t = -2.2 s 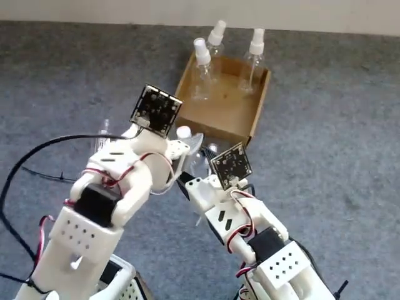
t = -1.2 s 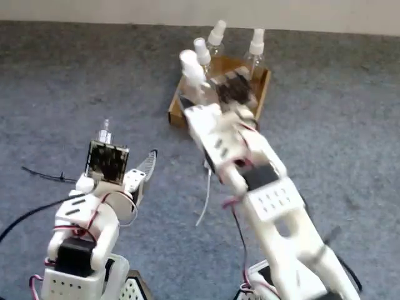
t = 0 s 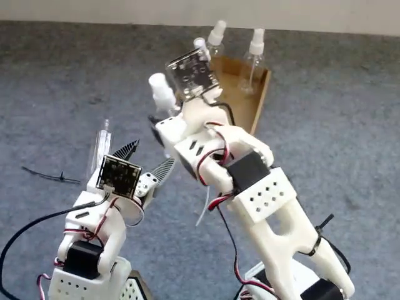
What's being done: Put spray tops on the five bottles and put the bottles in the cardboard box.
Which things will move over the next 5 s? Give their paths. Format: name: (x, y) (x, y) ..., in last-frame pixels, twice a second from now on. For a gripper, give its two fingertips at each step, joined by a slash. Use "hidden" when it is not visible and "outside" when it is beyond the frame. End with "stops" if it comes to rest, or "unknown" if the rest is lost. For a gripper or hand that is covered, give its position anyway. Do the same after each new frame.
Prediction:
clear plastic bottle: (175, 132) (197, 122) (220, 113) (242, 103) (241, 104) (243, 102) stops
white spray top: (163, 94) (191, 87) (218, 81) (246, 74) (243, 76) (247, 75) (249, 75) stops
right gripper: (150, 117)/(180, 105) (176, 106)/(205, 98) (203, 94)/(231, 92) (229, 83)/(256, 85) (227, 86)/(254, 86) (231, 84)/(257, 86) (233, 84)/(260, 86) (235, 84)/(264, 86) (237, 80)/(268, 81) (241, 73)/(274, 75) (245, 66)/(280, 68)

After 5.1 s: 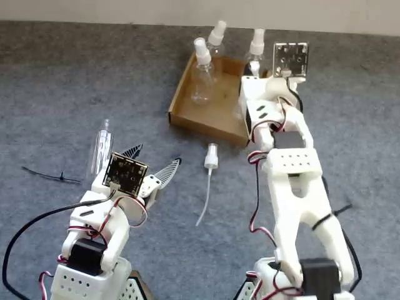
clear plastic bottle: (102, 153) (102, 153) (102, 153) (102, 153) (102, 153) hidden (220, 148) (263, 169) (269, 173) (262, 178) (262, 178)
left gripper: (143, 144)/(181, 159) (54, 154)/(100, 148) (28, 159)/(70, 151) (60, 151)/(100, 150) (80, 150)/(119, 152) (89, 149)/(127, 154) (187, 141)/(212, 155) (255, 159)/(273, 174) (264, 158)/(284, 174) (249, 134)/(271, 152) (159, 109)/(193, 117)
right gripper: (246, 65)/(281, 66) (199, 92)/(235, 83) (191, 127)/(220, 114) (215, 172)/(240, 160) (231, 189)/(252, 180) (250, 191)/(270, 185) (272, 197)/(294, 194) (304, 191)/(326, 195) (304, 192)/(326, 196) (304, 192)/(326, 196) (282, 174)/(304, 187)

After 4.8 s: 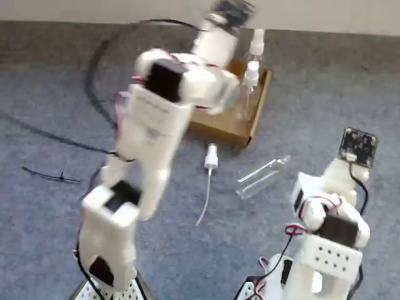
clear plastic bottle: (262, 178) (262, 178) (269, 178) hidden hidden hidden (356, 191) hidden hidden hidden (316, 203)
left gripper: (199, 97)/(233, 106) (100, 127)/(134, 133) (94, 170)/(127, 176) (98, 180)/(130, 188) (107, 189)/(138, 199) (116, 191)/(146, 203) (118, 190)/(148, 203) (118, 191)/(148, 203) (118, 191)/(148, 204) (118, 191)/(148, 204) (140, 164)/(171, 175)
right gripper: (298, 181)/(322, 189) (258, 164)/(278, 184) (259, 166)/(275, 186) (283, 174)/(300, 189) (318, 188)/(339, 196) (336, 196)/(359, 196) (340, 184)/(363, 180) (337, 186)/(362, 180) (334, 193)/(359, 186) (328, 195)/(356, 187) (298, 183)/(326, 177)

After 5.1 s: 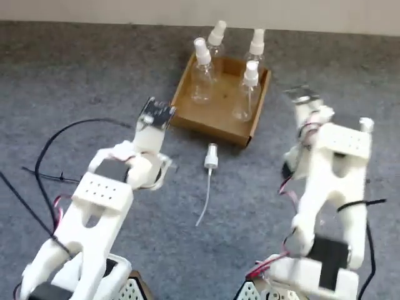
clear plastic bottle: (316, 203) hidden hidden hidden hidden hidden (194, 180) (176, 200) (177, 197) (191, 183) (196, 178)
white spray top: (209, 174) (209, 174) (208, 174) (194, 169) (164, 144) (133, 119) (110, 104) (102, 116) (112, 122) (151, 135) (166, 138)
left gripper: (146, 157)/(177, 168) (188, 152)/(216, 160) (200, 155)/(223, 162) (194, 151)/(207, 155) (156, 121)/(171, 123) (119, 91)/(136, 90) (91, 74)/(110, 69) (76, 88)/(90, 81) (91, 96)/(104, 88) (136, 112)/(151, 107) (154, 123)/(171, 122)
right gripper: (291, 180)/(319, 174) (270, 189)/(299, 177) (269, 188)/(298, 177) (263, 187)/(291, 176) (232, 183)/(258, 169) (201, 178)/(225, 163) (171, 178)/(195, 161) (151, 198)/(171, 179) (149, 194)/(172, 176) (161, 180)/(186, 162) (169, 176)/(193, 157)

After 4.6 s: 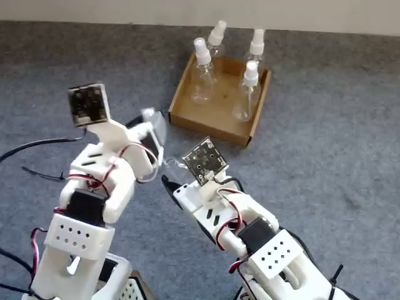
clear plastic bottle: (194, 181) (196, 177) (198, 174) (201, 171) (203, 167) (216, 150) (214, 106) (194, 114) (190, 129) (193, 133) (211, 99)
white spray top: (158, 137) (168, 138) (179, 138) (187, 138) (186, 136) (204, 114) (201, 60) (180, 66) (177, 88) (186, 100) (213, 66)
left gripper: (145, 115)/(161, 111) (157, 125)/(174, 124) (168, 135)/(187, 137) (175, 143)/(199, 148) (165, 142)/(202, 149) (157, 145)/(189, 152) (159, 142)/(197, 155) (160, 139)/(198, 158) (159, 139)/(198, 159) (157, 137)/(198, 156) (152, 137)/(197, 150)
right gripper: (163, 177)/(189, 159) (171, 176)/(195, 157) (178, 174)/(200, 154) (185, 172)/(206, 152) (186, 169)/(208, 149) (196, 144)/(226, 129) (189, 88)/(224, 81) (169, 96)/(204, 89) (168, 114)/(201, 105) (171, 116)/(205, 109) (193, 78)/(226, 73)

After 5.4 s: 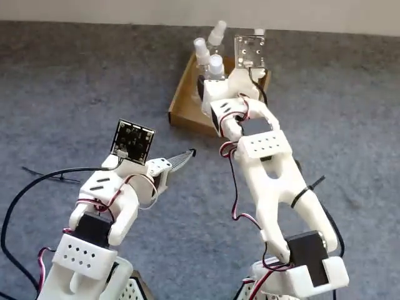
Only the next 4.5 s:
clear plastic bottle: (213, 97) (212, 103) (212, 105) (212, 107) stops
white spray top: (216, 67) (214, 74) (215, 78) (216, 83) (216, 87) stops
left gripper: (152, 137)/(195, 151) (152, 137)/(195, 151) (152, 137)/(195, 151) (152, 137)/(195, 151) (152, 137)/(195, 151) (152, 137)/(195, 151) (151, 137)/(195, 151) (106, 132)/(150, 137) (66, 141)/(101, 138) (84, 163)/(101, 163)
right gripper: (200, 77)/(227, 76) (199, 85)/(226, 82) (200, 87)/(228, 83) (200, 88)/(230, 85) (201, 85)/(233, 81) (203, 62)/(238, 58) (216, 79)/(250, 76) (227, 111)/(258, 106) (233, 159)/(256, 155) (235, 191)/(249, 189)

